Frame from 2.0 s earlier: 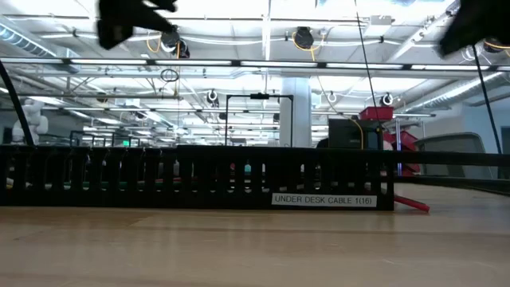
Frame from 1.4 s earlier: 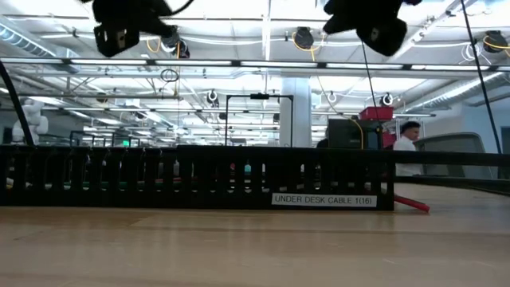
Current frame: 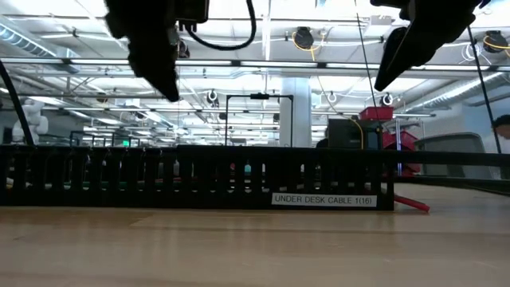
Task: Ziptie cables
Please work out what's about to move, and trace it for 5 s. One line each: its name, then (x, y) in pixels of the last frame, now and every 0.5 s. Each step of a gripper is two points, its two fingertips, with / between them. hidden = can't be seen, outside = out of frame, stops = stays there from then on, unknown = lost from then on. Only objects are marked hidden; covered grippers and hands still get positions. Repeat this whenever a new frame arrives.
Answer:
robot's left gripper: (174, 98)/(172, 77) (134, 149)/(116, 140) (127, 107)/(112, 87) (165, 55)/(149, 17) (135, 111)/(103, 91) (124, 121)/(87, 96) (103, 159)/(65, 149) (94, 192)/(63, 195) (122, 187)/(102, 190) (131, 201)/(112, 207) (138, 200)/(122, 205)
robot's right gripper: (389, 75)/(378, 89) (387, 74)/(378, 89) (386, 74)/(377, 88) (370, 78)/(367, 91) (368, 78)/(367, 92) (372, 81)/(368, 92) (372, 80)/(367, 92) (371, 79)/(367, 92) (370, 79)/(367, 92) (364, 59)/(360, 83) (351, 48)/(349, 81)

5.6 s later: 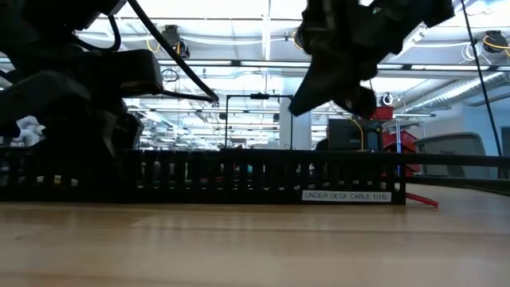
black slotted cable tray: (198, 176) (196, 175) (196, 175) (195, 175) (194, 175) (190, 175) (186, 175) (184, 175) (178, 175) (170, 175) (166, 175)
bundle of coloured cables: (221, 182) (218, 181) (218, 181) (217, 181) (216, 181) (212, 181) (208, 180) (206, 180) (200, 181) (193, 181) (190, 181)
robot's left gripper: (143, 197)/(129, 203) (149, 194)/(137, 200) (149, 193)/(138, 200) (149, 193)/(138, 200) (148, 194)/(138, 199) (151, 192)/(143, 197) (146, 194)/(137, 200) (141, 196)/(130, 203) (99, 208)/(74, 219) stops
robot's right gripper: (292, 112)/(292, 112) (246, 101)/(246, 101) (240, 116)/(240, 116) (253, 143)/(253, 143) (246, 154)/(246, 154) (238, 115)/(238, 115) (432, 118)/(432, 118) outside outside outside outside

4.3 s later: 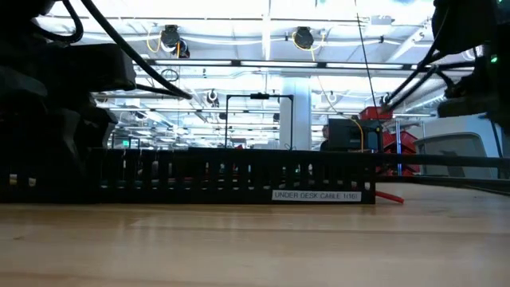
robot's left gripper: (99, 207)/(74, 218) (101, 206)/(78, 217) (101, 206)/(77, 217) (106, 204)/(84, 214) (92, 210)/(53, 215) (130, 171)/(110, 162) (168, 185)/(165, 181) (178, 202)/(180, 207) (182, 200)/(185, 204) (182, 200)/(184, 204) (168, 209)/(161, 217)
robot's right gripper: outside outside outside outside (497, 122)/(503, 123) (494, 123)/(507, 123) (496, 123)/(508, 123) (496, 123)/(508, 123) (492, 122)/(504, 124) (491, 122)/(504, 124) (498, 120)/outside

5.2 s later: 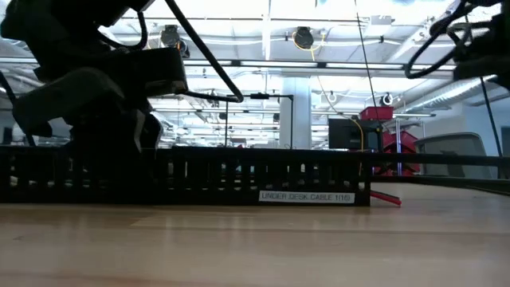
bundle of coloured cables: (190, 181) (190, 181) (187, 181) (181, 182) (179, 181) (181, 180) (182, 179) (181, 177) (181, 178) (184, 178) (188, 178)
robot's left gripper: (153, 215)/(138, 226) (150, 216)/(135, 228) (149, 217)/(134, 229) (145, 219)/(128, 231) (148, 218)/(132, 230) (163, 192)/(153, 197) (149, 206)/(137, 204) (159, 195)/(161, 188) (159, 193)/(146, 199) (169, 190)/(158, 195) (179, 191)/(167, 194)
robot's right gripper: outside outside outside outside outside outside outside outside (383, 113)/(383, 113) (343, 117)/(343, 117) (343, 117)/(343, 117)

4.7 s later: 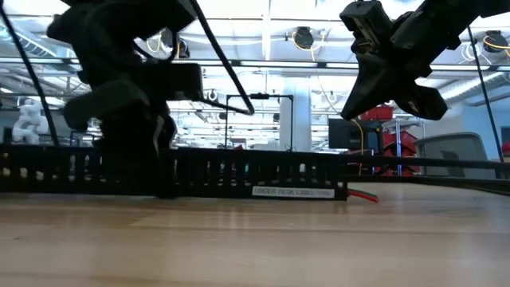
black slotted cable tray: (166, 172) (168, 174) (170, 174) (168, 174) (167, 174) (174, 174) (178, 174) (185, 174) (192, 174) (190, 174) (192, 170)
bundle of coloured cables: (186, 178) (188, 179) (190, 179) (188, 179) (186, 179) (191, 179) (195, 179) (201, 179) (207, 179) stops
robot's left gripper: (174, 189)/(165, 193) (177, 192)/(163, 196) (169, 194)/(161, 197) (180, 163)/(180, 161) (190, 168)/(168, 173) (174, 168)/(157, 169) (189, 175)/(168, 178) (198, 171)/(179, 173) (198, 170)/(183, 172) stops
robot's right gripper: (343, 117)/(343, 117) (344, 117)/(344, 117) (344, 117)/(344, 117) (348, 120)/(348, 120) (365, 124)/(365, 124) (371, 124)/(371, 124) (371, 123)/(371, 123) (370, 123)/(370, 123) (370, 123)/(370, 123) (370, 123)/(370, 123) (392, 114)/(392, 114)

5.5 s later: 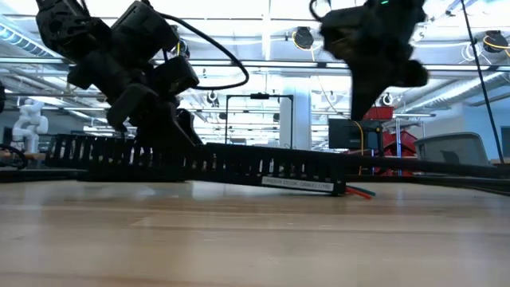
black slotted cable tray: (197, 163) (197, 167) (212, 175) stops
bundle of coloured cables: (212, 170) (214, 174) (229, 179) stops
robot's left gripper: (209, 158)/(200, 157) (211, 166)/(203, 164) (224, 169)/(217, 168) (225, 169)/(218, 168) (224, 169)/(217, 169) (225, 167)/(220, 164) (228, 167)/(221, 161) (197, 163)/(177, 157) (120, 173)/(91, 162) (139, 169)/(120, 159) (144, 194)/(117, 190)
robot's right gripper: (355, 119)/(355, 119) (307, 134)/(307, 134) (330, 132)/(330, 132) (333, 145)/(333, 145) (297, 160)/(297, 160) (294, 149)/(294, 149) (294, 148)/(294, 148) (297, 149)/(297, 149) stops

